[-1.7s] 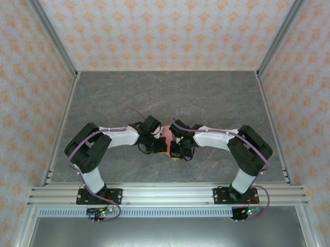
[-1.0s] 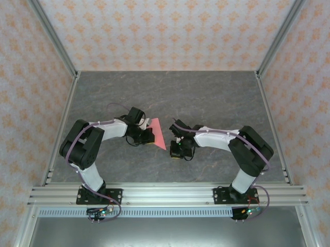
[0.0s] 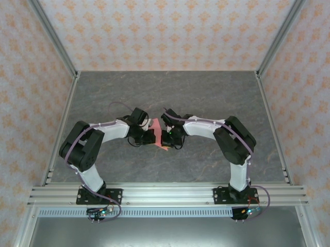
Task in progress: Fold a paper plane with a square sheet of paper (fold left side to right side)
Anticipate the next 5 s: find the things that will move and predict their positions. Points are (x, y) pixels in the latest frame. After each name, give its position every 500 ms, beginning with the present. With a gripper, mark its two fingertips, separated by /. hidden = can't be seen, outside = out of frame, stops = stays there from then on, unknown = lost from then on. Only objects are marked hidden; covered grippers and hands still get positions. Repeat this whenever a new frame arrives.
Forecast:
robot's left gripper: (154, 142)/(154, 142) (148, 141)/(148, 141) (138, 136)/(144, 133) (144, 138)/(149, 133) (147, 134)/(152, 130) (148, 131)/(152, 128) (148, 131)/(152, 127) (148, 131)/(153, 126) (139, 127)/(146, 121) (139, 137)/(144, 132) (148, 139)/(153, 135)
robot's right gripper: (165, 146)/(165, 146) (165, 147)/(165, 147) (168, 145)/(169, 145) (167, 140)/(174, 139) (161, 146)/(169, 141) (156, 148)/(162, 142) (156, 145)/(162, 140) (159, 143)/(161, 141) (160, 143)/(160, 142) stops

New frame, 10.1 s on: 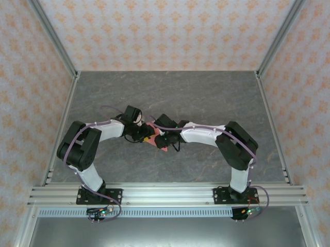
robot's right gripper: (159, 143)/(165, 140) (159, 144)/(162, 142) (160, 143)/(160, 143) (159, 144)/(159, 144) (159, 144)/(159, 144) (159, 144)/(159, 144) (159, 144)/(159, 144) (159, 144)/(161, 143) (159, 132)/(163, 132) (156, 134)/(160, 135) (158, 135)/(158, 135)

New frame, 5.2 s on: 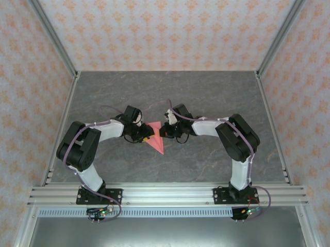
robot's left gripper: (149, 138)/(154, 135) (149, 138)/(154, 135) (149, 138)/(154, 135) (149, 138)/(153, 135) (152, 131)/(154, 129) (154, 132)/(156, 131) stops
robot's right gripper: (159, 135)/(159, 135) (160, 136)/(160, 136) (161, 137)/(161, 137) (161, 137)/(161, 137) (161, 137)/(161, 137) (161, 137)/(161, 137) (161, 137)/(161, 137) (159, 136)/(162, 136) (159, 147)/(163, 146) (162, 150)/(166, 149) (161, 150)/(164, 150)

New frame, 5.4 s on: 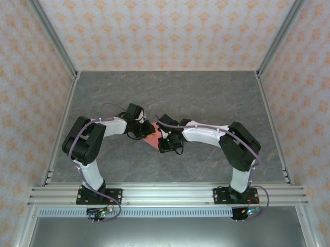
robot's right gripper: (162, 151)/(165, 150) (162, 151)/(164, 150) (162, 150)/(164, 149) (162, 150)/(163, 150) (162, 152)/(162, 152) (159, 146)/(164, 145) (154, 149)/(158, 149) (155, 150)/(159, 150) stops

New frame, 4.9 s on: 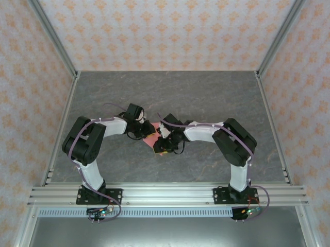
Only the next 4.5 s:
robot's right gripper: (155, 153)/(159, 153) (155, 153)/(159, 153) (158, 155)/(161, 155) (160, 154)/(161, 154) (162, 150)/(162, 150) (164, 151)/(165, 151) (159, 145)/(159, 145) (158, 150)/(158, 150) (160, 152)/(160, 152) (161, 151)/(161, 151)

